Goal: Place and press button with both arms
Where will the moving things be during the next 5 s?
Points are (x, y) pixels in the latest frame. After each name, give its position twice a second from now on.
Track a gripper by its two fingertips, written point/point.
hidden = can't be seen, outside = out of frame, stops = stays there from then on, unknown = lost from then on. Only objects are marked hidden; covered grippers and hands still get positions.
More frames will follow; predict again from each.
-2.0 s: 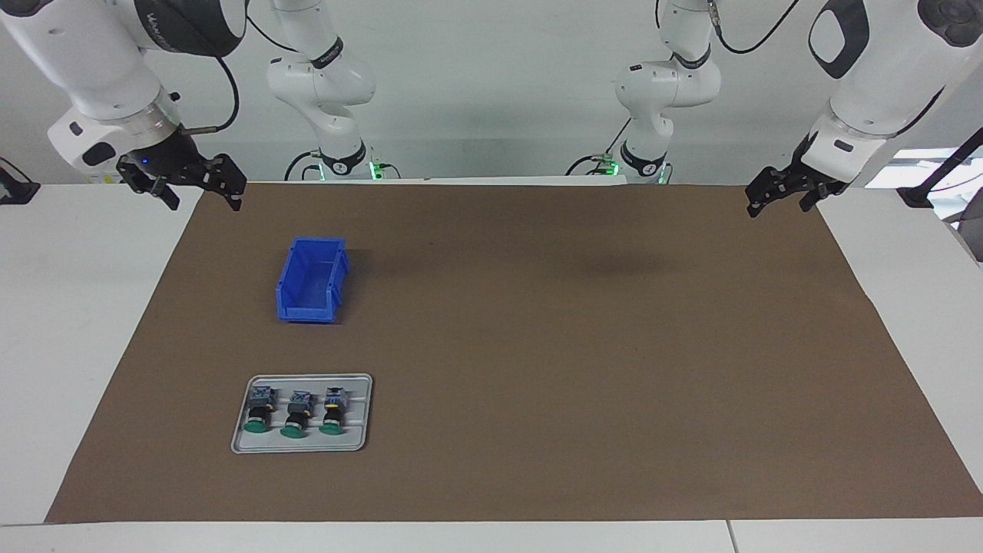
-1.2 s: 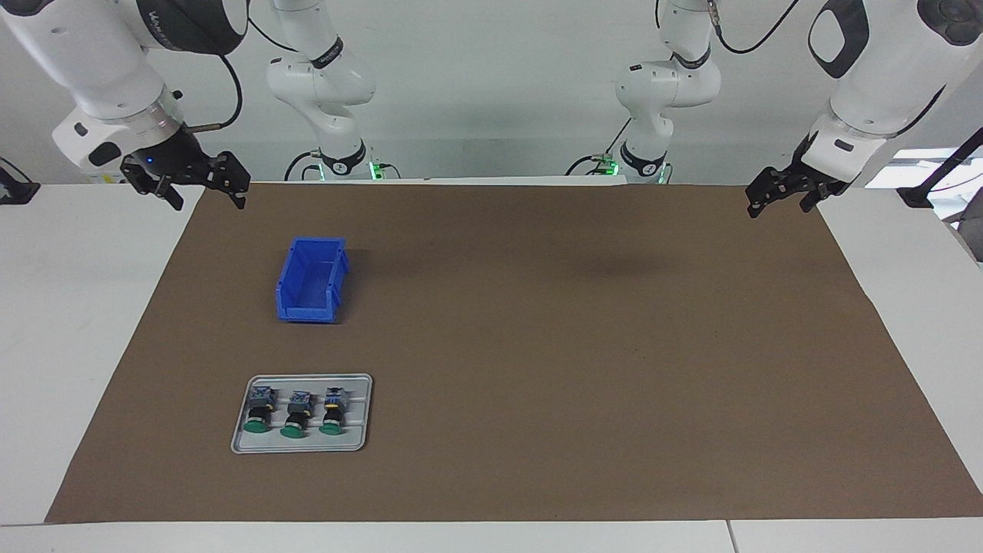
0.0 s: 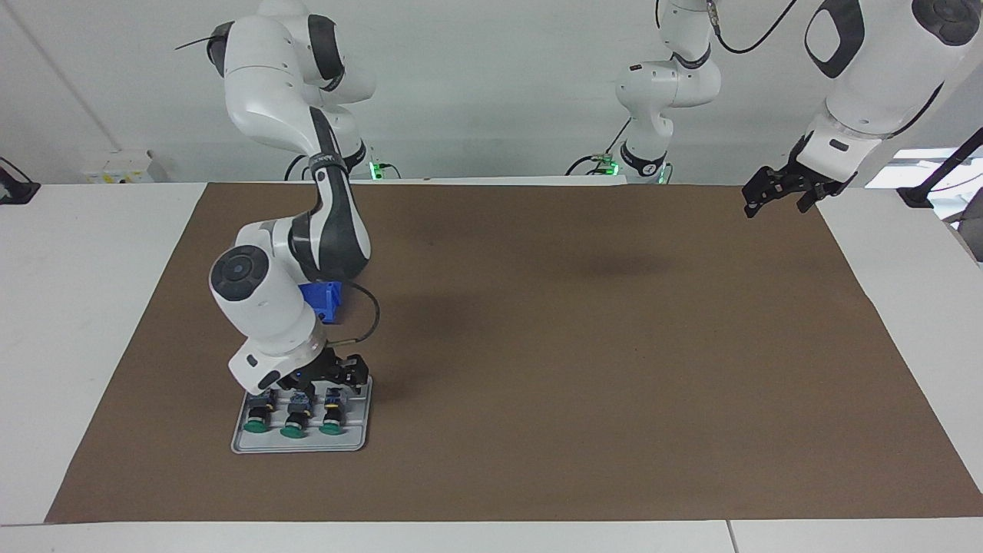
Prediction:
green-capped push button: (333, 410) (333, 410) (333, 410) (340, 392) (354, 362) (454, 305) (499, 287) (509, 293) stops
robot's right gripper: (313, 393)/(356, 390) (313, 404)/(354, 400) (319, 406)/(355, 403) (330, 404)/(346, 402) (345, 355)/(362, 355) (469, 290)/(483, 296) (518, 273)/(526, 285) (518, 287)/(521, 300) (515, 291)/(517, 303) (512, 279)/(518, 308) (401, 268)/(426, 299)

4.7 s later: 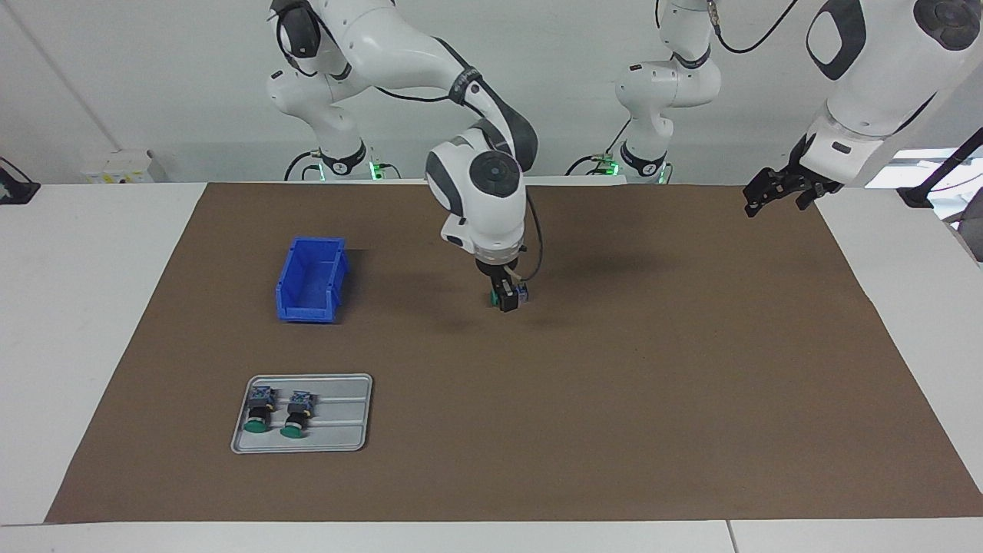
robot's left gripper: (753, 212)/(800, 204) (733, 219)/(772, 200) (678, 237)/(708, 211) (627, 254)/(654, 226) (591, 273)/(612, 242) (550, 282)/(566, 250) (529, 297)/(533, 262) (508, 299)/(507, 264) (507, 307)/(505, 272) (505, 308)/(503, 282) (503, 304)/(502, 292)
robot's right gripper: (490, 275)/(503, 308) (328, 262)/(362, 287) (223, 221)/(274, 233) (181, 199)/(239, 201) (182, 201)/(240, 202) stops

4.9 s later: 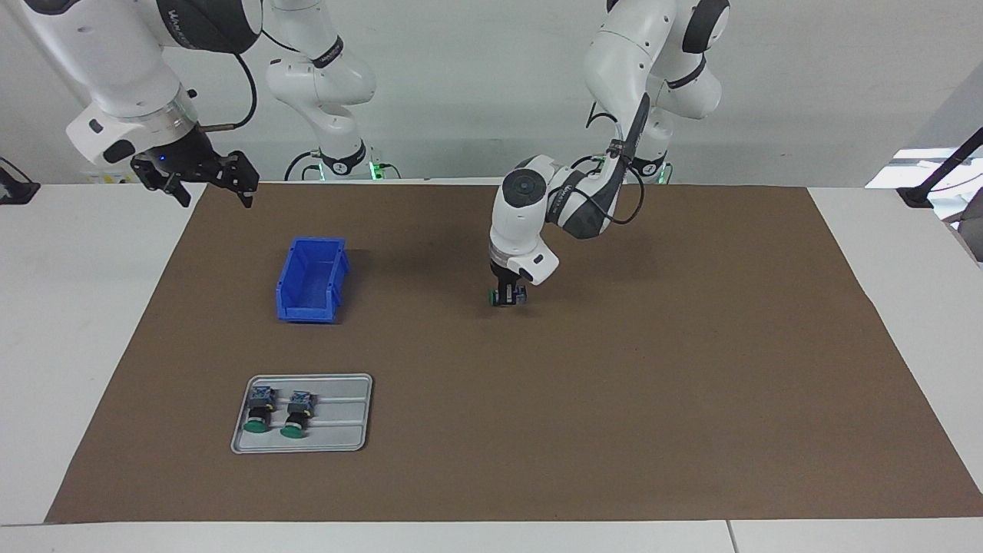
green-capped push button: (510, 295) (533, 296) (556, 296) (556, 289) (557, 286) (559, 284) (561, 283) (565, 286) (562, 290) stops
robot's left gripper: (503, 304)/(502, 292) (513, 312)/(511, 300) (554, 306)/(551, 293) (555, 297)/(553, 284) (552, 292)/(551, 279) (555, 290)/(553, 277) (562, 291)/(558, 278) (564, 294)/(560, 282) (562, 297)/(558, 286) stops

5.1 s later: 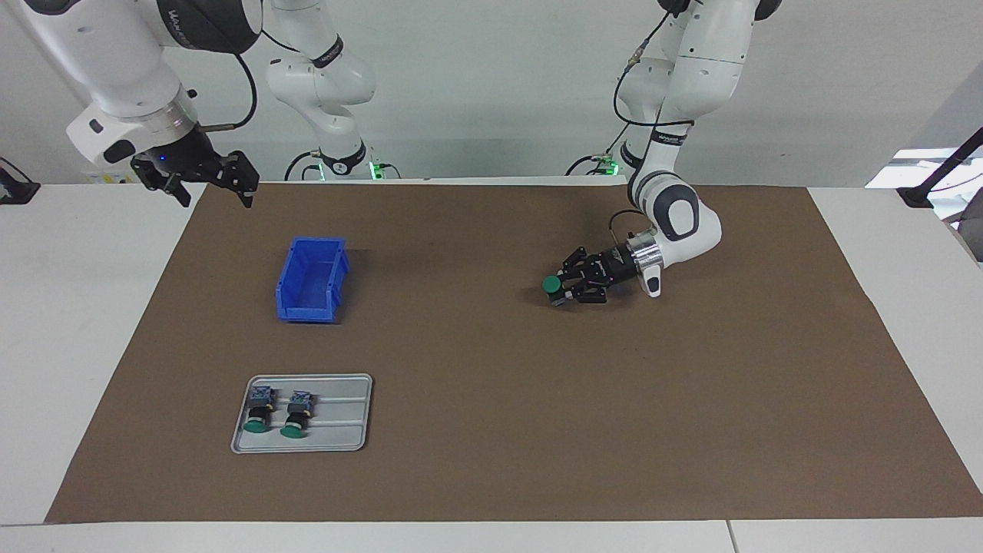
robot's left gripper: (556, 298)/(551, 286) (555, 297)/(550, 285) (560, 300)/(554, 285) (570, 307)/(556, 275) (575, 307)/(560, 275) (578, 301)/(561, 271) (583, 285)/(572, 258) (586, 279)/(586, 255) (611, 277)/(623, 256) (601, 270)/(622, 255) (574, 267)/(576, 266)

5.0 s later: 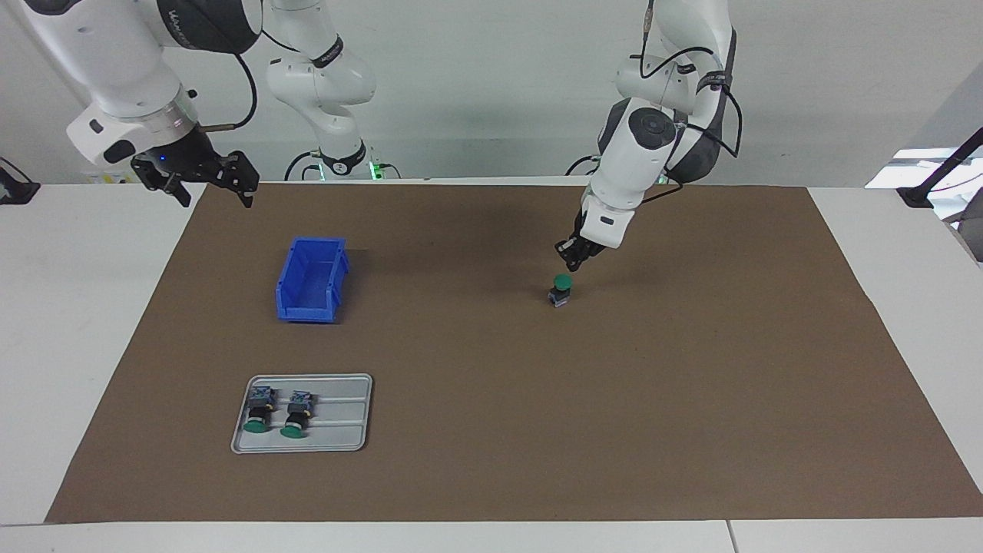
robot's left gripper: (572, 268)/(574, 268) (567, 277)/(568, 277) (567, 282)/(567, 282) (565, 283)/(566, 282) (563, 283)/(563, 282) (569, 282)/(573, 280) (605, 274)/(638, 261) (687, 258)/(725, 247) (735, 227)/(777, 217) (752, 196)/(796, 186) (756, 196)/(800, 185)
robot's right gripper: (189, 202)/(247, 203) (189, 202)/(247, 203) (189, 202)/(247, 203) (189, 202)/(247, 203) (189, 202)/(247, 203) (189, 202)/(247, 203) (200, 204)/(257, 200) (366, 209)/(420, 202) (528, 242)/(573, 244) (548, 287)/(590, 289) (546, 294)/(586, 289)

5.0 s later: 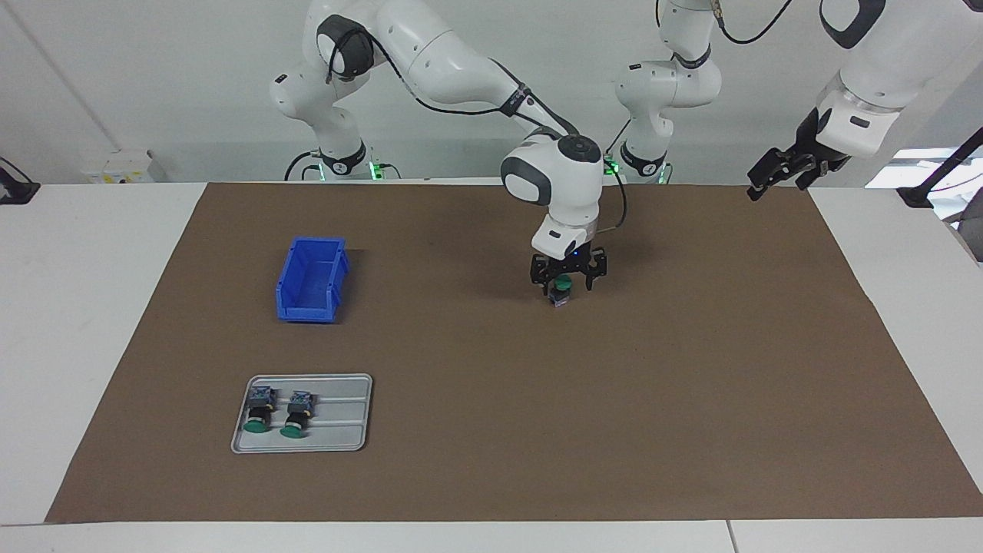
green-capped push button: (561, 290) (561, 290) (561, 290) (528, 297) (481, 300) (409, 293) (338, 286) (299, 284) (302, 286) (304, 289) (310, 293)
robot's left gripper: (756, 195)/(800, 185) (762, 201)/(808, 188) (772, 203)/(819, 189) (777, 201)/(824, 188) (777, 201)/(824, 188) (781, 199)/(828, 185) (775, 195)/(821, 182) (775, 195)/(821, 182) (775, 191)/(821, 178) (772, 188)/(820, 175) (780, 191)/(827, 178)
robot's right gripper: (546, 294)/(586, 289) (543, 296)/(580, 289) (547, 298)/(576, 292) (547, 298)/(565, 295) (429, 309)/(451, 305) (299, 290)/(321, 286) (288, 288)/(309, 284) (294, 287)/(314, 283) (297, 287)/(317, 283) (298, 293)/(317, 289) (285, 293)/(321, 287)

